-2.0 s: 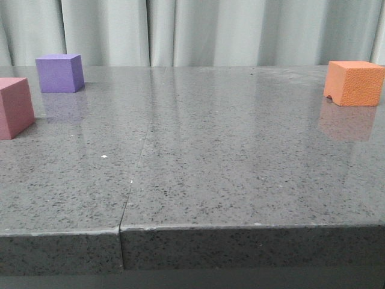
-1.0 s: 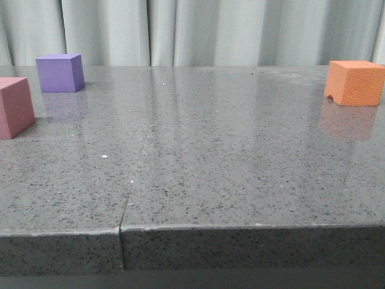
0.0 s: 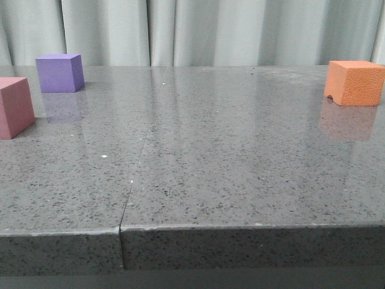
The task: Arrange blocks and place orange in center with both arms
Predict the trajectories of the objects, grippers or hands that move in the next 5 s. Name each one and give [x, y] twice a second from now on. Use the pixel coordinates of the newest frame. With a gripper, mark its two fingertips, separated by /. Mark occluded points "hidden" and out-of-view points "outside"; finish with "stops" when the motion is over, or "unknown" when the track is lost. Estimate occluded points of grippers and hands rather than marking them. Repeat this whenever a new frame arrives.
orange foam block: [354, 83] [354, 83] [354, 83] [354, 83] [354, 83] [354, 82] [332, 70] [271, 56] [216, 69] [203, 85] [198, 90]
robot's right gripper: outside outside [374, 15]/outside [348, 39]/outside [338, 72]/[381, 76] [341, 77]/[373, 80] [332, 72]/[363, 77] [252, 37]/[282, 47] [192, 72]/[224, 83] [187, 74]/[226, 87] [183, 69]/[225, 84]

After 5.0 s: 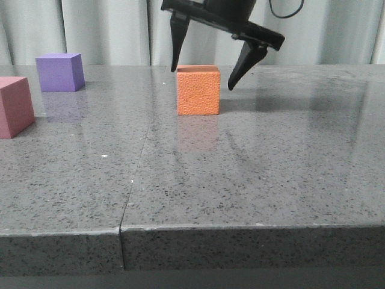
robot's right gripper: [183, 69]/[225, 84] [194, 18]/[226, 31] outside outside outside outside outside stops

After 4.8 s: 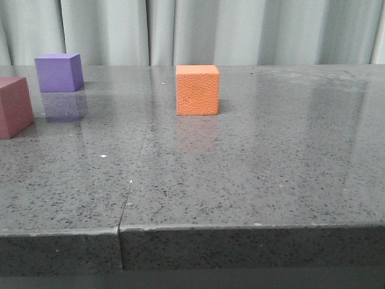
orange foam block: [198, 90] [198, 90] [198, 90] [198, 90] [198, 89] [174, 65] [109, 25] [32, 8] [19, 46] [27, 71] [30, 78]
robot's left gripper: outside outside [194, 22]/[204, 38] [195, 49]/[205, 65] [196, 60]/[203, 72] [169, 39]/[185, 45] [95, 7]/[119, 8] outside outside/[20, 27] [1, 47]/[34, 45] [23, 60]/[53, 58]

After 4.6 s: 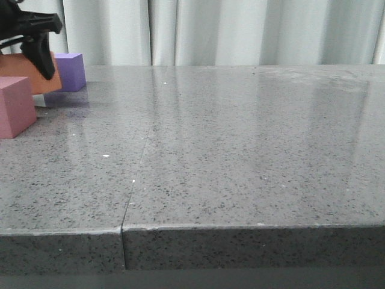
orange foam block: [29, 75] [30, 79] [31, 82] [32, 85] stops
robot's left gripper: [9, 52]/[41, 50] [23, 60]/[53, 58] [12, 60]/[44, 58] [2, 48]/[44, 46] outside outside outside outside outside outside outside

